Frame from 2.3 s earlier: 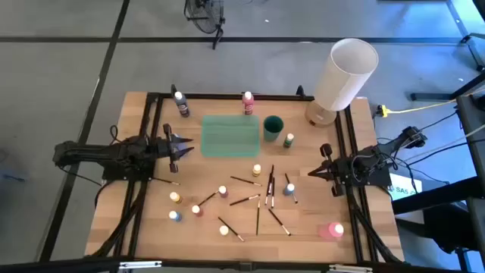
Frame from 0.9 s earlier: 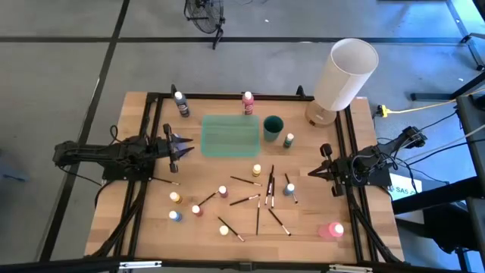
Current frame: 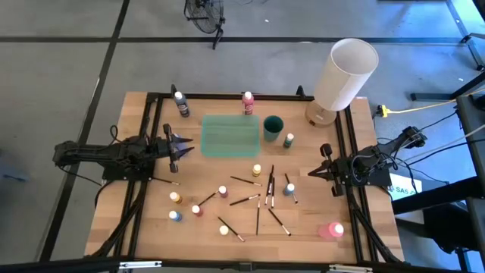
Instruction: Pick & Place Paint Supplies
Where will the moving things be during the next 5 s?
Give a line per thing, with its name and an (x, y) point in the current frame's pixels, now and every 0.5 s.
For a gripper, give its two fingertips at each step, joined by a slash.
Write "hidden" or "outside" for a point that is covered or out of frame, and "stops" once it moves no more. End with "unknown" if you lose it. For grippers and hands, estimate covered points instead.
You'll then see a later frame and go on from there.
robot's left gripper: (193, 141)/(194, 147) (193, 141)/(194, 147) (193, 141)/(194, 147) (193, 141)/(194, 147) (193, 141)/(194, 147) (193, 141)/(194, 147) (192, 140)/(193, 147) (190, 137)/(190, 144) (184, 131)/(185, 137) (180, 125)/(181, 132) (181, 123)/(182, 132)
robot's right gripper: (308, 175)/(308, 174) (308, 175)/(308, 174) (308, 175)/(308, 174) (308, 175)/(308, 174) (308, 175)/(308, 174) (309, 176)/(309, 175) (311, 181)/(311, 181) (311, 177)/(311, 177) (310, 169)/(310, 169) (309, 162)/(309, 157) (309, 166)/(308, 154)

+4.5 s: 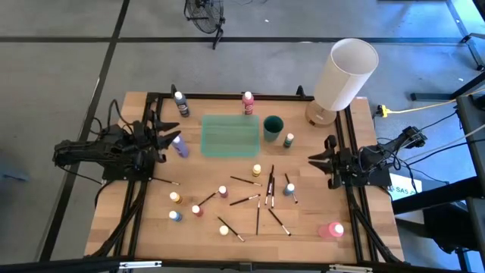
robot's left gripper: (180, 125)/(181, 131) (181, 123)/(182, 131) (177, 130)/(179, 140) (177, 139)/(178, 149) (173, 132)/(175, 141) (173, 133)/(175, 143) (173, 131)/(174, 147) stops

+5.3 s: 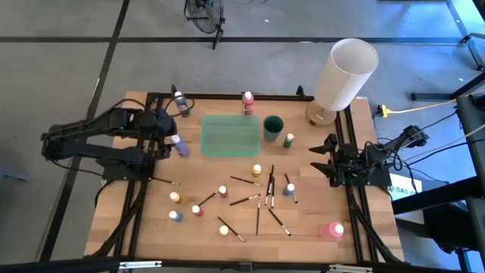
purple paint bottle: (180, 146) (180, 146) (180, 146) (180, 146) (180, 146) (180, 146) (180, 146) (181, 144) (180, 141) (179, 138) (181, 131)
robot's left gripper: (173, 127)/(175, 144) (174, 127)/(176, 143) (175, 131)/(177, 146) (175, 130)/(178, 146) (175, 130)/(178, 145) (174, 128)/(177, 143) (175, 131)/(178, 144) (177, 135)/(179, 143) (176, 138)/(177, 143) (176, 130)/(177, 136) (175, 125)/(177, 131)

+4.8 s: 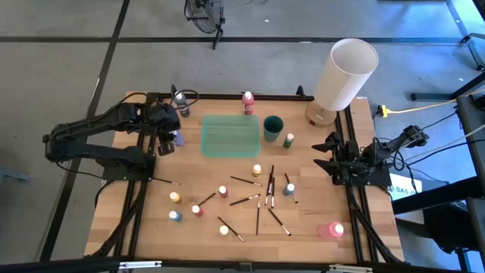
purple paint bottle: (177, 136) (189, 121) (213, 112) (215, 117) (213, 118) (211, 120) stops
robot's left gripper: (174, 129)/(175, 135) (187, 115)/(188, 120) (210, 103)/(211, 109) (212, 106)/(213, 111) (212, 106)/(213, 111) (209, 111)/(210, 115) (210, 110)/(211, 115) (208, 109)/(210, 113) (208, 112)/(209, 116) stops
robot's right gripper: (314, 160)/(312, 147) (314, 164)/(311, 150) (313, 169)/(309, 155) (311, 178)/(307, 163) stops

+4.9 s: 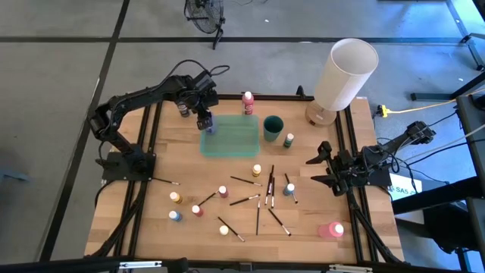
robot's left gripper: (209, 112)/(210, 119) (208, 111)/(210, 120) (206, 106)/(209, 116) (195, 99)/(198, 111) (186, 108)/(187, 122) stops
robot's right gripper: (311, 178)/(306, 164) (311, 178)/(306, 164) (311, 178)/(306, 164) (320, 181)/(312, 166) (342, 179)/(338, 161) (328, 155)/(334, 139) (322, 150)/(329, 136) stops

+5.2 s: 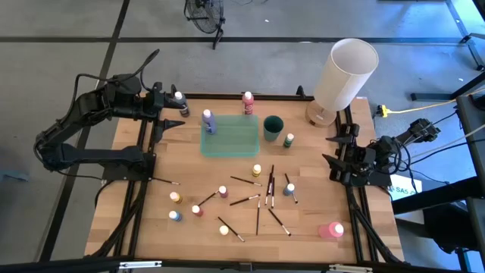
robot's left gripper: (184, 108)/(185, 123) (184, 108)/(185, 123) (185, 108)/(185, 122) (185, 108)/(185, 122) (185, 108)/(185, 122) (185, 108)/(185, 122) (184, 108)/(185, 122) (184, 108)/(185, 122) (184, 109)/(185, 123) (180, 109)/(183, 122) (169, 102)/(177, 112)
robot's right gripper: (323, 155)/(326, 140) (319, 158)/(322, 143) (319, 159)/(321, 144) (320, 159)/(322, 144) (318, 167)/(320, 152) (311, 173)/(312, 159) (319, 190)/(315, 176) (317, 192)/(312, 178) (320, 192)/(315, 178) (317, 187)/(313, 172) (315, 185)/(312, 170)

